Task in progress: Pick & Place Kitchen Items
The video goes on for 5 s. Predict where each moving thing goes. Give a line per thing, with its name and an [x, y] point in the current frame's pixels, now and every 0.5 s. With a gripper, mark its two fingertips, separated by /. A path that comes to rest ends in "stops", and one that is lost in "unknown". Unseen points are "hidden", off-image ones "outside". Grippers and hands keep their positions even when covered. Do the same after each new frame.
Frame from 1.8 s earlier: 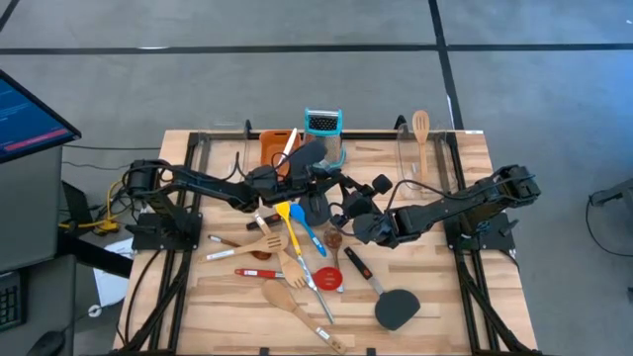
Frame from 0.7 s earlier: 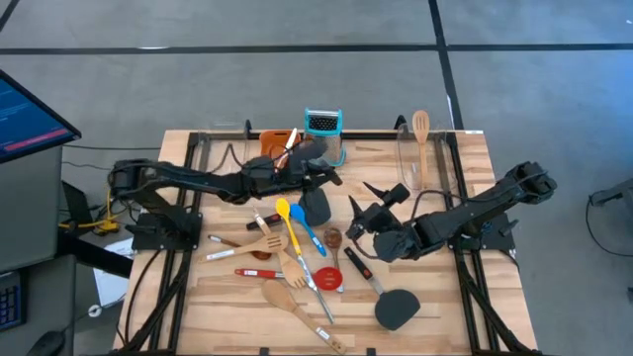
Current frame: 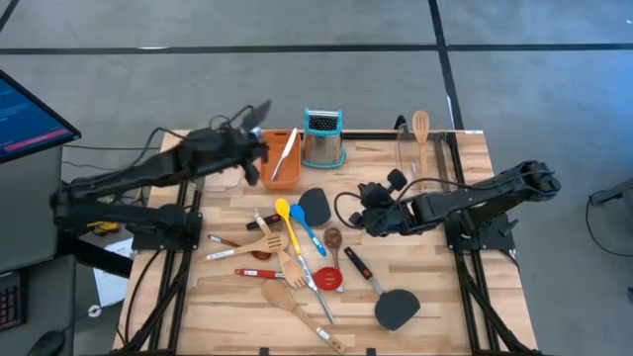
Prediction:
small black spatula: [252, 137] [231, 123] [224, 121] [233, 138] [235, 143] [237, 148] [242, 146] stops
robot's left gripper: [267, 143]/[267, 144] [240, 135]/[241, 136] [228, 138]/[229, 138] [233, 154]/[234, 154] [234, 160]/[235, 160] [231, 157]/[238, 159] [229, 146]/[236, 149] [224, 129]/[228, 131] [230, 136]/[230, 136] [243, 167]/[243, 167] [259, 193]/[259, 193]

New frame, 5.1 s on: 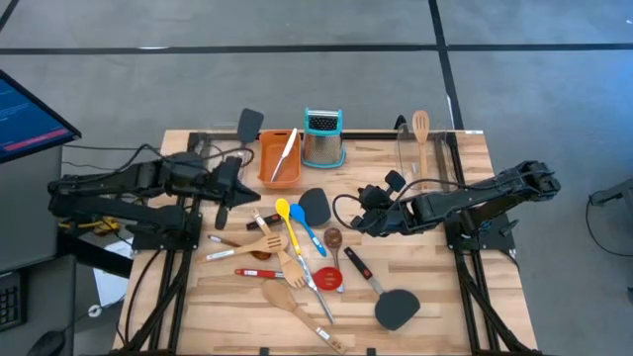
robot's left gripper: [261, 198]/[261, 198] [267, 215]/[267, 215] [268, 221]/[268, 221] [270, 229]/[270, 229] [255, 230]/[255, 230] [244, 239]/[244, 240] [243, 244]/[243, 244] [242, 244]/[243, 247] [238, 241]/[242, 252] stops

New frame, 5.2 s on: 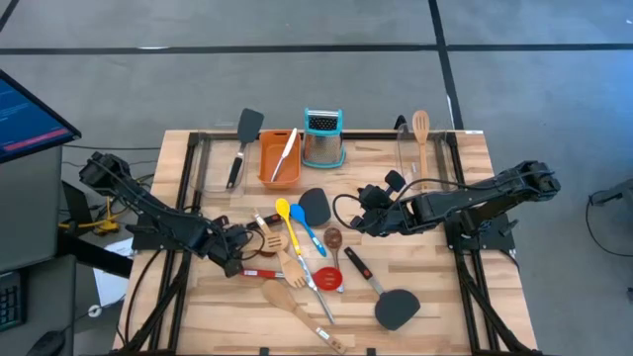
light wooden slotted spoon: [246, 248] [247, 247] [248, 247] [253, 237] [262, 216] [274, 198] [286, 193] [281, 183] [281, 181] [288, 172] [295, 168]
robot's left gripper: [239, 244]/[242, 253] [238, 252]/[239, 255] [240, 254]/[240, 256] [250, 244]/[250, 246] [261, 222]/[261, 224] [278, 201]/[278, 204] [295, 195]/[295, 198] [290, 188]/[290, 191] [290, 187]/[290, 190] [296, 169]/[297, 171] [309, 167]/[309, 170]
robot's right gripper: [359, 189]/[359, 189] [358, 189]/[359, 189] [358, 189]/[359, 189] [358, 189]/[358, 189] [352, 191]/[352, 191] [318, 209]/[318, 209] [318, 196]/[318, 196] [320, 212]/[320, 212] [302, 209]/[302, 209] [305, 189]/[305, 189] [306, 191]/[306, 189]

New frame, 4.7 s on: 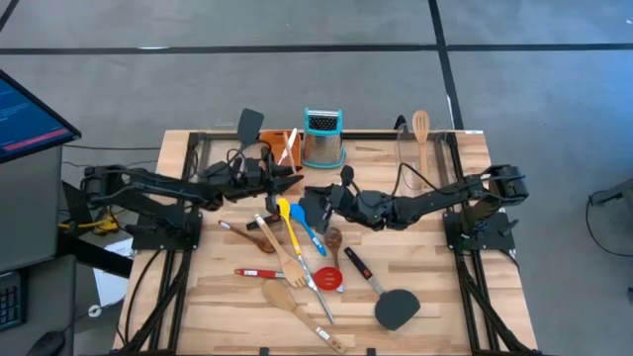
light wooden slotted spoon: [293, 168] [297, 169] [302, 169] [303, 169] [303, 170] [304, 170] [301, 171] [299, 173] [301, 171] [304, 170] [316, 159]
robot's right gripper: [305, 189]/[305, 189] [306, 190]/[310, 183] [301, 191]/[308, 177] [299, 183]/[303, 173] [294, 181]/[297, 174] [291, 181]/[295, 174] [297, 176]/[298, 175] [297, 178]/[297, 177] [296, 178]/[297, 178] [300, 176]/[300, 175] [316, 165]/[317, 164]

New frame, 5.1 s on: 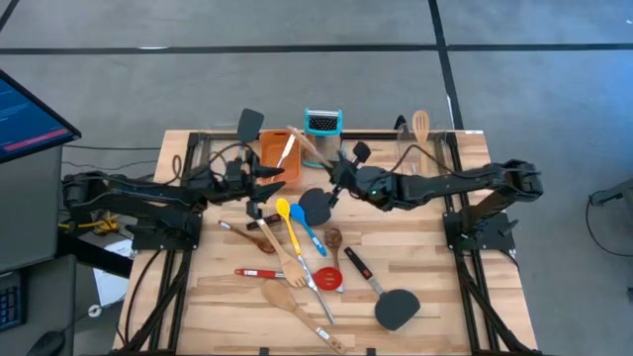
light wooden slotted spoon: [319, 156] [366, 131] [399, 128] [411, 133] [413, 137] [414, 141] [410, 146] stops
robot's left gripper: [285, 170]/[286, 181] [272, 173]/[272, 183] stops
robot's right gripper: [322, 162]/[322, 161] [362, 142]/[362, 141] [396, 141]/[397, 141] [411, 150]/[411, 150] [412, 158]/[413, 158] [411, 160]/[412, 160] [410, 160]/[412, 160] [412, 159]/[415, 158] [399, 157]/[399, 157] [371, 190]/[371, 190] [361, 195]/[361, 195]

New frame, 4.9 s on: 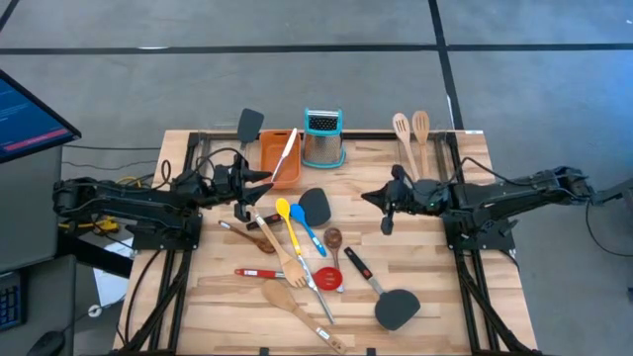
robot's right gripper: [361, 196]/[361, 196] [361, 192]/[361, 191] [361, 192]/[361, 191] [362, 192]/[362, 192] [362, 192]/[362, 192] [369, 186]/[370, 186] [369, 210]/[369, 210] [370, 262]/[370, 262] [375, 284]/[378, 280] [371, 281]/[377, 272] [368, 278]/[373, 270]

